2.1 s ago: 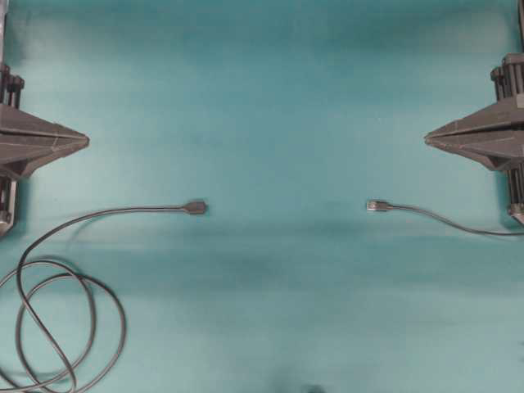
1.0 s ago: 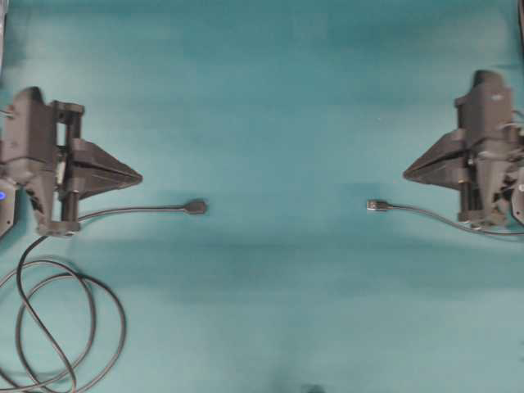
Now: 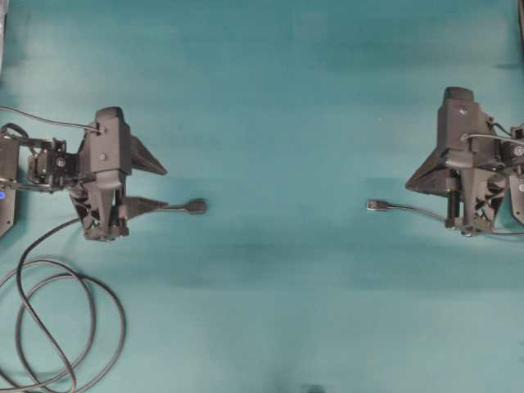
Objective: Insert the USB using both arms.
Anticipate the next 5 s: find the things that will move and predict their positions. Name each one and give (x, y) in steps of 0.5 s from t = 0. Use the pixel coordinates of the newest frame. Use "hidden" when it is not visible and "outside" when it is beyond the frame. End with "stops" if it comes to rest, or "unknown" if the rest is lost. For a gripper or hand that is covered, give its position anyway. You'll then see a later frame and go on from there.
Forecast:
robot's left gripper: (155, 188) (158, 194) (164, 196) (165, 196) (166, 197) (165, 197) (163, 199) (179, 202) (183, 206) stops
robot's right gripper: (419, 182) (415, 190) (401, 197) (394, 203) (392, 203) (388, 204) (390, 206) (390, 206) (390, 206) (390, 206) (397, 203)

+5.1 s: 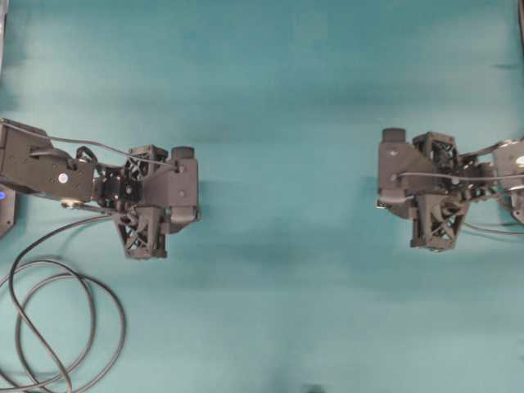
black female USB connector: (191, 214) (199, 219) (208, 223) (204, 232) (213, 244) (234, 258) (252, 271) (267, 265) (277, 258) (285, 252) (289, 249)
male USB plug with metal tip: (387, 203) (392, 200) (397, 197) (404, 164) (400, 154) (372, 180) (349, 210) (340, 219) (328, 223) (317, 228) (309, 233)
robot's left gripper: (179, 211) (185, 215) (189, 224) (178, 225) (189, 247) (209, 258) (229, 268) (245, 263) (262, 249) (265, 250) (269, 249)
robot's right gripper: (398, 201) (411, 189) (410, 194) (424, 153) (425, 151) (389, 179) (367, 214) (362, 220) (346, 229) (336, 230) (330, 235)

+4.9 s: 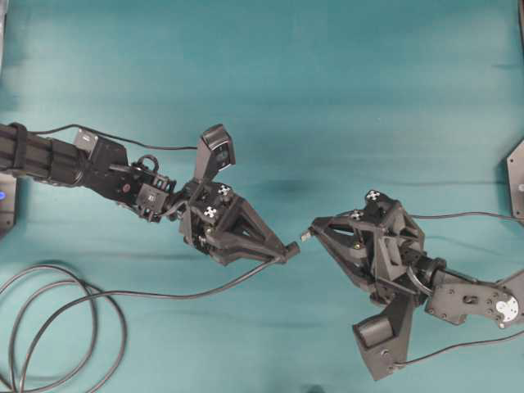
black female USB connector: (289, 251) (291, 242) (292, 242) (294, 241) (296, 241) (301, 232) (306, 209) (314, 205) (316, 205) (317, 204) (315, 200)
male USB plug with metal tip: (309, 233) (309, 233) (309, 233) (310, 232) (312, 230) (317, 225) (325, 206) (328, 202) (329, 201) (328, 199) (326, 195)
robot's left gripper: (269, 250) (270, 241) (271, 240) (273, 238) (277, 236) (281, 223) (287, 201) (296, 198) (300, 197) stops
robot's right gripper: (330, 235) (329, 236) (329, 236) (328, 236) (327, 236) (328, 232) (334, 220) (335, 218) stops

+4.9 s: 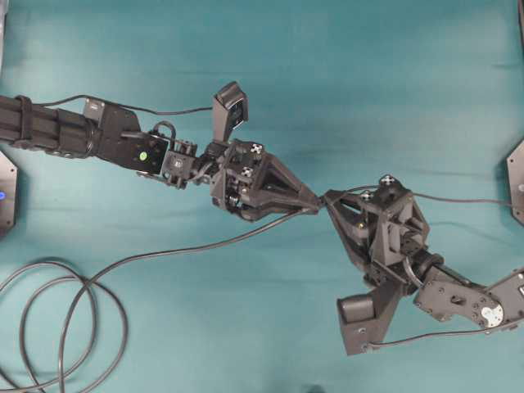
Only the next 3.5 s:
black female USB connector: (316, 203) (310, 190) (293, 215) (280, 217) (277, 220) stops
male USB plug with metal tip: (327, 198) (325, 184) (310, 209) (296, 211) (292, 216) stops
robot's left gripper: (302, 197) (294, 187) (282, 210) (273, 214) (274, 212) (269, 203) (244, 196) (198, 184)
robot's right gripper: (334, 215) (352, 235) (391, 193) (435, 151) (435, 151) (446, 143) (486, 130) (489, 143)

